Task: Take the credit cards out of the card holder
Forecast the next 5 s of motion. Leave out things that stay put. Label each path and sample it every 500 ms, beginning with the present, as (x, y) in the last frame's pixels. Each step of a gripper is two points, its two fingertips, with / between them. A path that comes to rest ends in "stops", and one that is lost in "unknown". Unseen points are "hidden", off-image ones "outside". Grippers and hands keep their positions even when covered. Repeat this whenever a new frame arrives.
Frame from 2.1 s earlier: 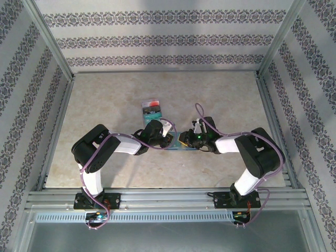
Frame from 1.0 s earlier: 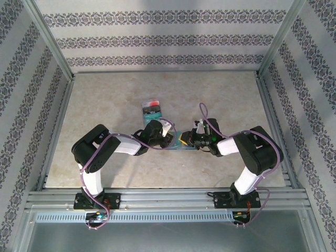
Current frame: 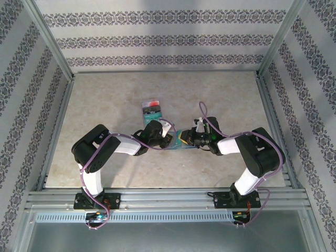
teal credit card: (180, 139) (182, 135) (186, 135) (181, 139) (178, 142) (176, 141) (177, 131) (176, 128) (172, 134) (167, 140) (167, 140)
robot's left gripper: (172, 137)/(172, 137) (172, 137)/(172, 137) (166, 132)/(173, 138) (171, 128)/(176, 136) (175, 140)/(176, 142) (173, 140)/(173, 140) (175, 128)/(175, 128) (174, 126)/(174, 127) (162, 110)/(165, 118) (168, 125)/(168, 134) (166, 134)/(165, 140)
robot's right gripper: (179, 137)/(179, 137) (185, 135)/(185, 135) (188, 135)/(188, 135) (183, 139)/(184, 139) (180, 141)/(180, 141) (182, 137)/(187, 132) (182, 133)/(188, 130) (179, 130)/(179, 130) (179, 134)/(179, 134) (171, 142)/(171, 142) (170, 142)/(170, 142)

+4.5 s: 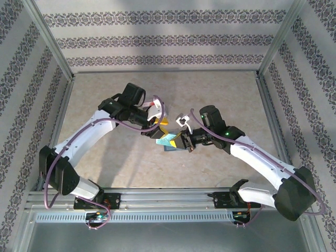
teal credit card: (167, 140) (167, 140) (166, 136) (159, 123) (153, 113) (153, 113) (153, 115) stops
robot's left gripper: (168, 125)/(168, 134) (166, 134)/(165, 140) (165, 136)/(165, 136) (157, 116)/(157, 116) (154, 110)/(154, 110) (152, 111)/(153, 111) (153, 114)/(153, 114) (152, 112)/(153, 116) (143, 114)/(154, 127) (123, 115)/(140, 122) (121, 115)/(139, 120)
robot's right gripper: (171, 143)/(171, 142) (170, 142)/(170, 142) (172, 142)/(176, 135) (180, 130)/(194, 125) (185, 127)/(201, 124) (187, 125)/(204, 124) (188, 125)/(204, 123) (190, 129)/(201, 127) (177, 140)/(185, 138) (168, 143)/(176, 141) (167, 144)/(176, 141)

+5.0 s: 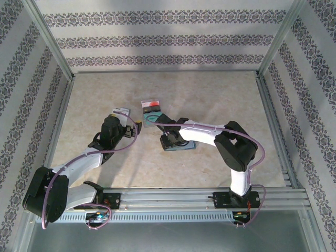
robot's left gripper: (121, 115)/(139, 120) (121, 115)/(139, 120) (121, 112)/(139, 118) (123, 110)/(141, 117) (143, 118)/(157, 127) (161, 131)/(168, 136) (170, 138)/(172, 139) stops
robot's right gripper: (167, 144)/(176, 141) (168, 143)/(173, 141) (172, 141)/(177, 140) (180, 139)/(186, 137) (191, 144)/(196, 143) (195, 141)/(199, 141) (186, 135)/(191, 136) (178, 139)/(182, 140) stops

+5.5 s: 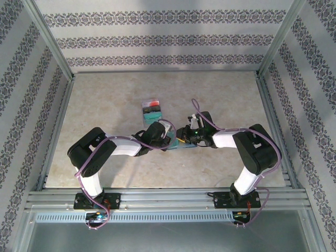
teal credit card: (174, 139) (174, 139) (176, 139) (178, 139) (179, 140) (180, 140) (183, 140) (185, 137) (182, 130) (180, 123) (179, 121)
robot's left gripper: (170, 139)/(170, 139) (169, 139)/(169, 139) (169, 139)/(170, 139) (169, 139)/(169, 139) (169, 138)/(170, 138) (175, 135)/(177, 136) (173, 139)/(173, 139) (168, 141)/(170, 143) (166, 129)/(174, 132) (170, 123)/(176, 124) (176, 120)/(179, 120)
robot's right gripper: (174, 136)/(176, 137) (174, 136)/(175, 137) (177, 137)/(178, 137) (180, 137)/(180, 137) (183, 139)/(183, 139) (183, 139)/(183, 139) (185, 139)/(185, 139) (189, 138)/(189, 138) (187, 132)/(187, 132) (183, 121)/(183, 121) (181, 118)/(181, 118)

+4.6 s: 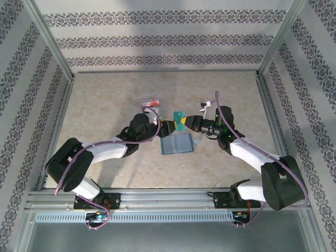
teal credit card: (179, 121) (179, 121) (179, 122) (175, 130) (172, 140) (171, 146) (172, 144) (171, 139) (170, 137) (169, 136) (164, 121)
robot's left gripper: (171, 122)/(177, 123) (177, 119)/(179, 120) (178, 122)/(178, 122) (174, 127)/(174, 127) (170, 141)/(170, 141) (170, 145)/(170, 145) (168, 139)/(168, 146) (164, 128)/(164, 136) (167, 129)/(167, 136) (167, 134)/(167, 134) (162, 119)/(162, 119)
robot's right gripper: (182, 120)/(182, 120) (181, 118)/(181, 118) (180, 118)/(183, 120) (188, 125)/(192, 124) (178, 142)/(183, 136) (175, 146)/(177, 143) (177, 144)/(177, 144) (177, 138)/(177, 138) (175, 137)/(175, 137) (174, 137)/(176, 134) (176, 136)/(186, 126)

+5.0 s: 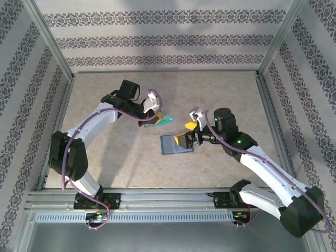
teal credit card: (164, 121) (156, 116) (152, 113) (152, 112) (152, 113) (153, 115) stops
robot's left gripper: (162, 119)/(162, 119) (152, 113)/(152, 113) (151, 111)/(151, 111) (151, 110)/(151, 110) (151, 111)/(151, 111) (151, 112)/(151, 112) (151, 115)/(151, 115) (151, 114)/(151, 116) (146, 105)/(150, 112) (116, 111)/(133, 119) (98, 121)/(117, 123)
robot's right gripper: (176, 137)/(185, 126) (188, 124)/(204, 120) (193, 122)/(210, 121) (194, 122)/(211, 121) (194, 123)/(211, 122) (193, 124)/(211, 123) (193, 124)/(211, 123) (193, 124)/(211, 123) (196, 122)/(213, 122) (201, 121)/(220, 121) (208, 121)/(227, 120)

